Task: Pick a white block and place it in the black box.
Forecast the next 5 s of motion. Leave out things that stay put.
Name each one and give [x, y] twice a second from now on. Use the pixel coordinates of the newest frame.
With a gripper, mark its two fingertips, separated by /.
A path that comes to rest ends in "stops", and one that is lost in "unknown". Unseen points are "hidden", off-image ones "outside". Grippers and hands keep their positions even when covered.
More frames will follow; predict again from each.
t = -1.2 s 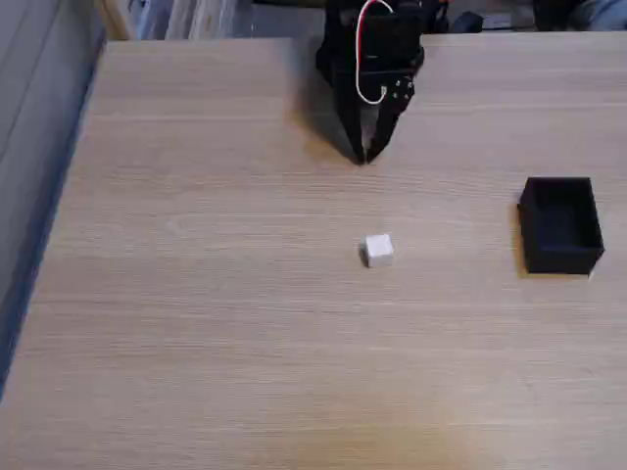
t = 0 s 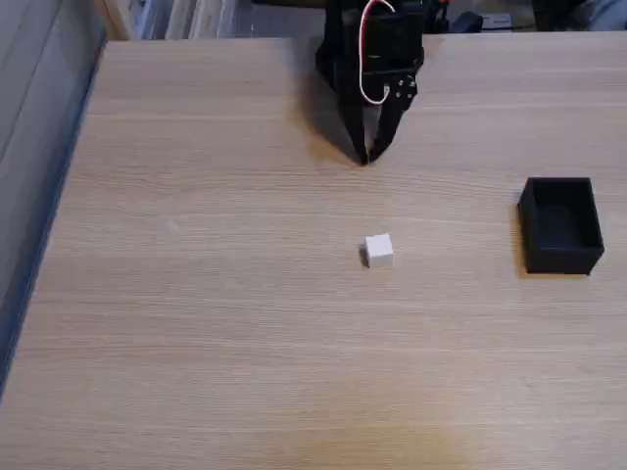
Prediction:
white block: [379, 251] [379, 251] [379, 251] [379, 251] [379, 251] [379, 251] [379, 251] [379, 251] [379, 251] [371, 247] [393, 235]
gripper: [369, 161]/[369, 161] [367, 161]/[367, 161] [367, 161]/[367, 161] [364, 160]/[364, 160] [377, 159]/[377, 159] [382, 183]/[396, 182] [366, 210]/[413, 211] [359, 237]/[408, 238] [356, 256]/[405, 258] [356, 261]/[376, 261] [371, 253]/[389, 252]

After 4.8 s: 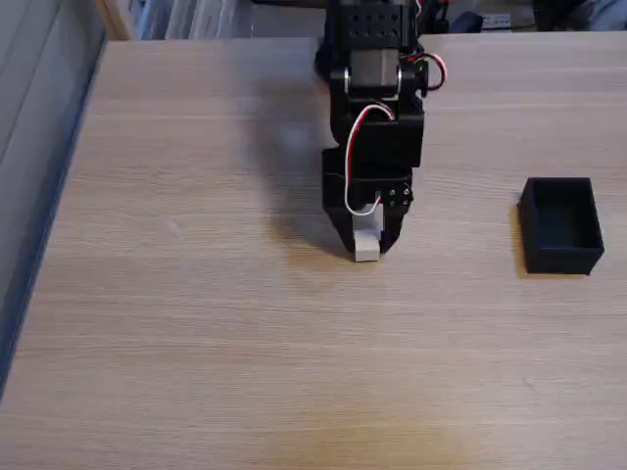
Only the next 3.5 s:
white block: [366, 245] [443, 214] [548, 167] [572, 188] [565, 212] [567, 240] stops
gripper: [357, 257]/[374, 257] [438, 226]/[457, 222] [537, 178]/[552, 170] [597, 201]/[612, 191] [584, 213]/[613, 197] [567, 206]/[568, 205] [419, 193]/[419, 193] [362, 176]/[362, 176]

